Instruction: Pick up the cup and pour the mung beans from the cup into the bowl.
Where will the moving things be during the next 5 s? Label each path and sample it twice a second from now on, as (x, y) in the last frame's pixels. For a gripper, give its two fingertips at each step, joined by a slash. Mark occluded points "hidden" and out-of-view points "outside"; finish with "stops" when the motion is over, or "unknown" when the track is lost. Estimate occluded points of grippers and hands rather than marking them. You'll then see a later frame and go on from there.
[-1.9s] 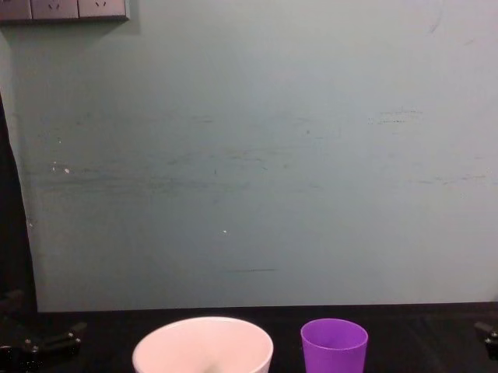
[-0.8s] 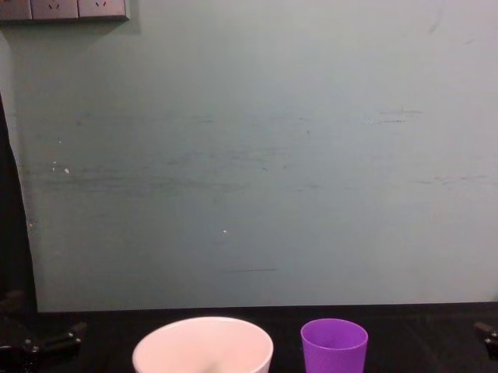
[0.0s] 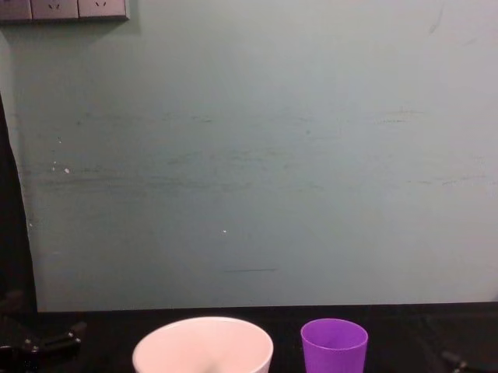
purple plastic cup: (333, 365) (333, 365) (331, 365) (330, 364) (329, 360) (337, 334) (350, 288) (353, 267) (352, 266) (352, 266) (333, 250)
robot's right gripper: (446, 360)/outside outside/(429, 349) outside/(380, 342) (301, 365)/(351, 335) (294, 361)/(341, 337) (312, 322)/(350, 305) (323, 271)/(362, 259) (322, 248)/(361, 238) (322, 249)/(361, 240) (322, 250)/(361, 240) (300, 239)/(339, 222)

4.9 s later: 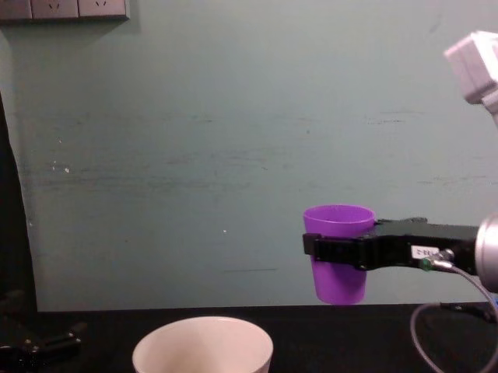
purple plastic cup: (339, 254) (309, 235) (293, 238) (280, 244) (274, 259) (268, 264) (265, 265) stops
robot's right gripper: (307, 240)/(345, 226) (277, 235)/(313, 207) (259, 246)/(289, 207) (250, 266)/(272, 219) (248, 288)/(262, 235) (248, 293)/(255, 237) (247, 297)/(248, 240) (247, 298)/(244, 241) (247, 301)/(242, 243) (248, 299)/(240, 242) (247, 299)/(238, 242)

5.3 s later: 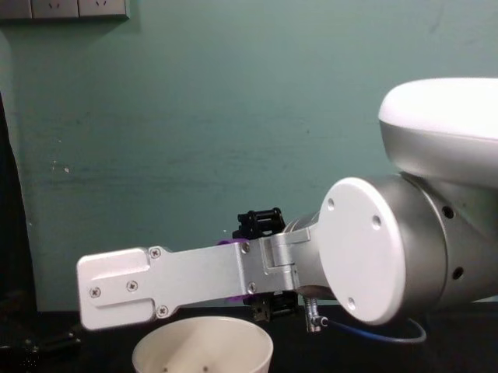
purple plastic cup: (261, 263) (259, 262) (257, 261) (255, 259) (254, 259) (252, 258) (251, 257) (250, 255) stops
mung beans: (204, 368) (204, 354) (219, 342) (214, 353) (212, 351) (210, 349) (209, 349) (210, 349) (205, 354) (201, 353) (199, 355)
robot's right gripper: (248, 299)/(238, 242) (249, 299)/(238, 242) (250, 298)/(237, 241) (248, 298)/(234, 241) (247, 297)/(233, 240) (247, 295)/(233, 239) (248, 293)/(231, 238) (248, 293)/(231, 238) (248, 290)/(229, 235) (246, 289)/(226, 234) (247, 288)/(223, 235)

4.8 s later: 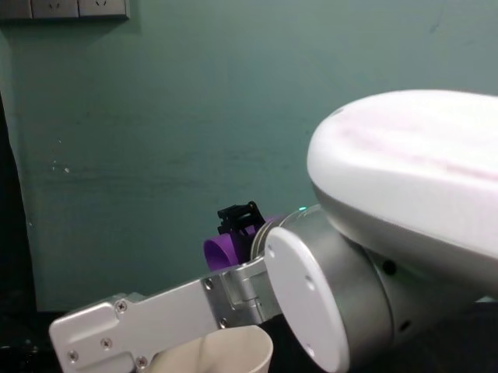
purple plastic cup: (244, 251) (254, 253) (263, 255) (292, 266) (324, 263) (340, 255) (341, 253) (340, 260) (338, 271) (337, 282) (331, 299)
robot's right gripper: (247, 288)/(225, 234) (246, 289)/(220, 237) (255, 291)/(235, 238) (285, 295)/(288, 239) (294, 280)/(325, 238) (311, 256)/(350, 225) (309, 257)/(348, 225) (307, 258)/(346, 226) (299, 274)/(338, 244) (311, 276)/(352, 257) (302, 285)/(342, 271)

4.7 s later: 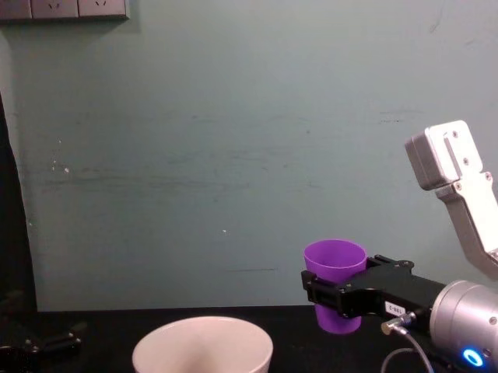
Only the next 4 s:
purple plastic cup: (336, 286) (328, 308) (319, 330) (314, 346) stops
robot's right gripper: (308, 277)/(349, 260) (296, 295)/(336, 284) (289, 321)/(329, 313) (283, 329)/(330, 318) (283, 266)/(340, 255) (329, 209)/(388, 201) (369, 257)/(425, 239) (376, 303)/(433, 280) (377, 304)/(433, 280)

